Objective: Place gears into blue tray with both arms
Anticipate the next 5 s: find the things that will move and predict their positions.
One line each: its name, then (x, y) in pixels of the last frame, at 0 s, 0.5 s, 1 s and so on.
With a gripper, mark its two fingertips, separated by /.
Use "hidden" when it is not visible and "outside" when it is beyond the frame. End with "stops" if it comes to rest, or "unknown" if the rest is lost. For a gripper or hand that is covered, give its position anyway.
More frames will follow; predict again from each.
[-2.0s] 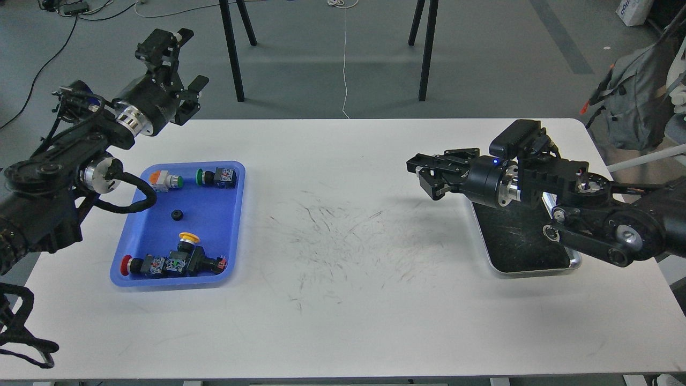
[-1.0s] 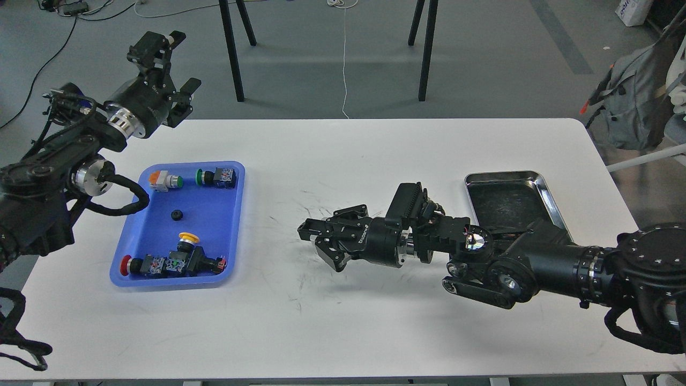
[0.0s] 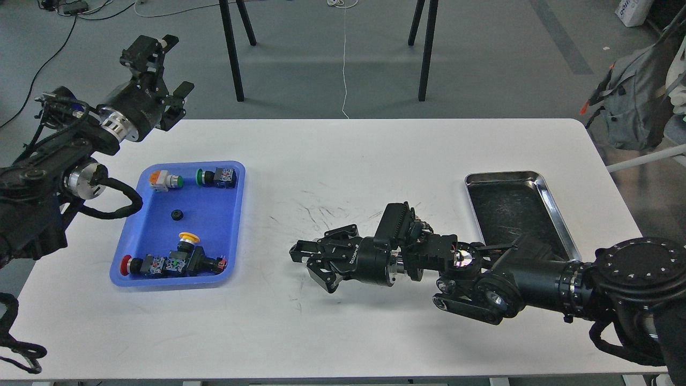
robot's left gripper: (171, 41)/(186, 83) (171, 41)/(186, 83) (171, 41)/(186, 83) (172, 43)/(186, 85) (176, 51)/(189, 92) (208, 52)/(220, 95) (255, 94)/(257, 134) (275, 140)/(273, 177) (289, 236)/(269, 236) (280, 263)/(258, 249) (303, 308)/(287, 274)
robot's right gripper: (295, 258)/(297, 253) (297, 271)/(301, 262) (296, 279)/(306, 258) (295, 261)/(311, 237) (323, 161)/(347, 156) (412, 38)/(426, 63) (495, 14)/(495, 50) (529, 24)/(521, 63) (545, 45)/(528, 84) (549, 44)/(530, 84) (555, 71)/(533, 110)

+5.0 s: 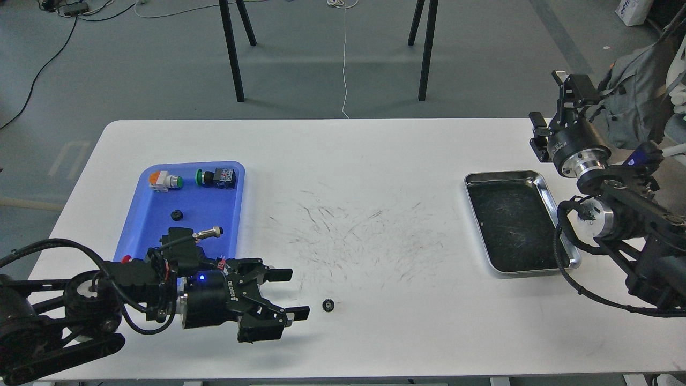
small black gear: (329, 306) (329, 306) (329, 306) (329, 306) (329, 306) (329, 306) (329, 306) (329, 306) (329, 306) (328, 303) (330, 276)
robot's left gripper: (306, 310)/(290, 275) (322, 315)/(309, 278) (321, 319)/(311, 281) (329, 322)/(320, 285) (334, 317)/(324, 281) (333, 322)/(323, 287) (339, 327)/(329, 293) (336, 320)/(330, 298) (333, 313)/(331, 304) (330, 307)/(329, 303) (334, 280)/(332, 276)
robot's right gripper: (555, 72)/(533, 110) (552, 85)/(530, 123) (548, 95)/(527, 132) (544, 106)/(522, 142) (539, 120)/(518, 155) stops

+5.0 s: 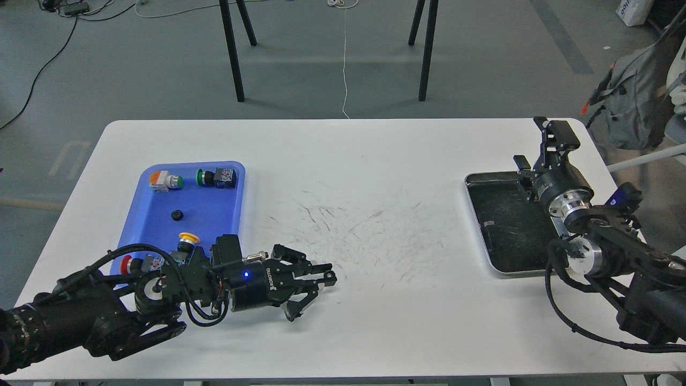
small black gear: (330, 276) (301, 172) (235, 177) (225, 191) (215, 206) (211, 215) stops
robot's left gripper: (334, 277)/(333, 273) (306, 174)/(304, 171) (237, 179)/(233, 176) (215, 200)/(211, 197) (215, 206)/(209, 202) (215, 208)/(204, 200) (213, 194)/(191, 182) (182, 110)/(156, 120) (181, 38)/(188, 79) (211, 48)/(220, 89) (236, 52)/(245, 93)
robot's right gripper: (536, 119)/(517, 154) (533, 118)/(514, 153) (526, 99)/(506, 136) (523, 93)/(502, 130) (518, 91)/(498, 128) (518, 91)/(498, 128) (518, 90)/(497, 127) (518, 82)/(497, 120) (521, 59)/(499, 99) (500, 51)/(481, 93) (493, 58)/(469, 100)

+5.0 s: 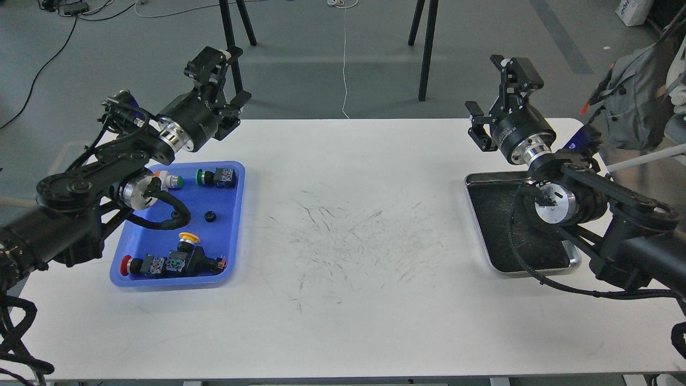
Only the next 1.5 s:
robot's left gripper: (236, 51)/(244, 92) (202, 40)/(226, 84) (200, 40)/(228, 83) unknown
robot's right gripper: (492, 58)/(468, 100) (503, 66)/(478, 107) (505, 78)/(479, 117) unknown

